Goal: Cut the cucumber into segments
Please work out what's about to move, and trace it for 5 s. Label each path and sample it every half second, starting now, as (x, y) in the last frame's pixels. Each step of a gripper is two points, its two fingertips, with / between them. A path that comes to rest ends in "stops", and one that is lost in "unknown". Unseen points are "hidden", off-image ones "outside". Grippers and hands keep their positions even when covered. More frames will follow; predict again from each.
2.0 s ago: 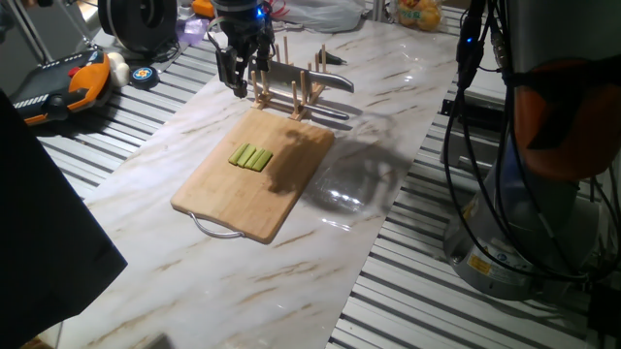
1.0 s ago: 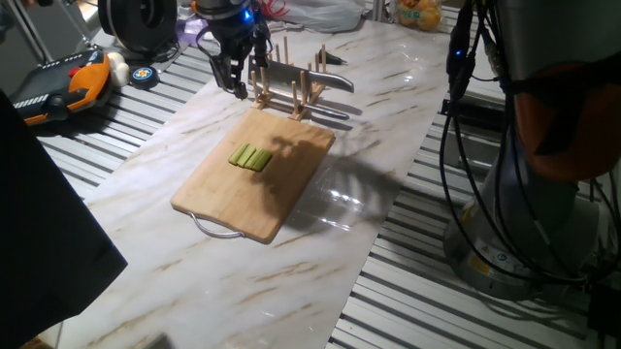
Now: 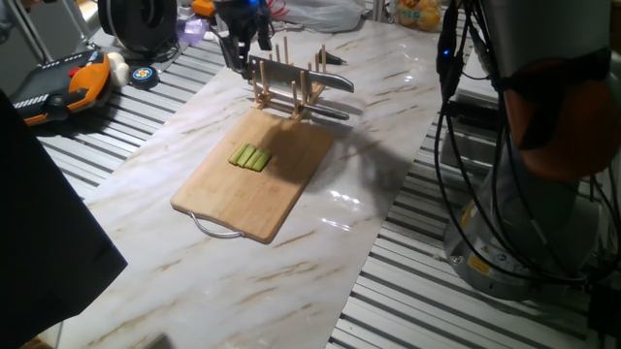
gripper: (248, 78)/(268, 50) (258, 81)/(277, 55) (276, 86)/(292, 61) (287, 79)/(301, 55) (285, 76)/(299, 54) (284, 77)/(298, 56) (285, 80)/(299, 60) (283, 83)/(297, 64) (284, 89)/(298, 70) (284, 90)/(298, 73) (285, 89)/(296, 77)

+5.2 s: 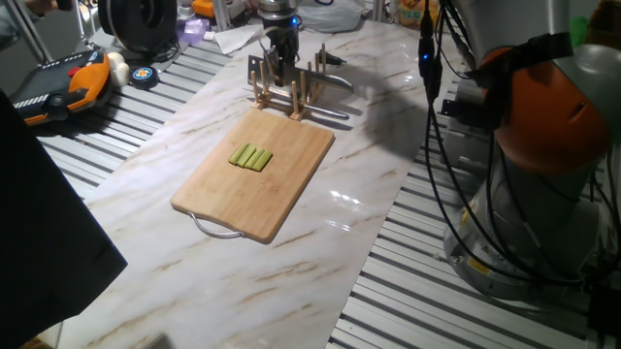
steel cleaver: (293, 78) (293, 78) (293, 78) (292, 79) (290, 80) (290, 78) (292, 68) (293, 55) (290, 45) (286, 47) (280, 59)
gripper: (283, 87)/(294, 75) (276, 86)/(287, 73) (276, 83)/(285, 73) (278, 85)/(284, 78) (280, 83)/(282, 81) (281, 80)/(281, 80) (282, 75)/(283, 74) (283, 55)/(284, 54) (281, 44)/(281, 44) (273, 45)/(273, 45) (269, 61)/(270, 60)

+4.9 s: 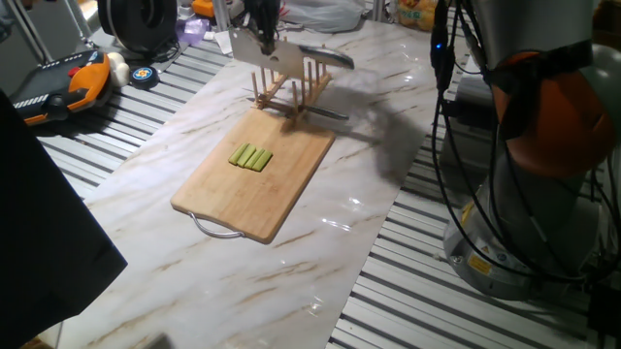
steel cleaver: (281, 54) (274, 76) (267, 97) (260, 118) (258, 127) (258, 131) (260, 135) (261, 137) stops
gripper: (270, 56)/(270, 56) (264, 79)/(264, 78) (252, 98)/(253, 97) (247, 115)/(247, 115) (244, 126)/(245, 125) (244, 129)/(244, 128) (247, 135)/(248, 134) stops

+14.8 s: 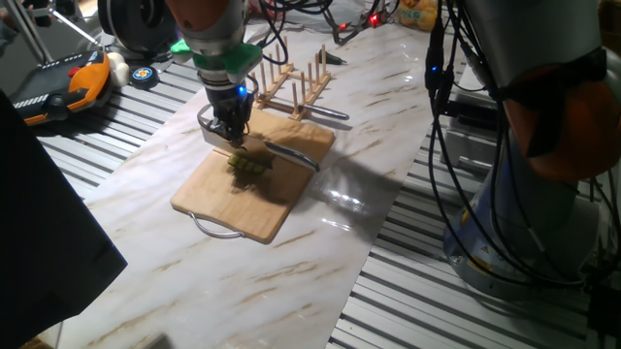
steel cleaver: (251, 153) (251, 154) (252, 156) (253, 158) (254, 159) (254, 159) (255, 158) (256, 146) (258, 132) (264, 111) (266, 79)
gripper: (238, 147)/(239, 146) (239, 147)/(239, 147) (239, 149)/(240, 148) (241, 154)/(241, 154) (242, 155)/(243, 155) (242, 154)/(243, 153) (242, 153)/(243, 152) (244, 144)/(245, 143) (246, 134)/(246, 133) (251, 114)/(252, 113) (254, 78)/(254, 77)

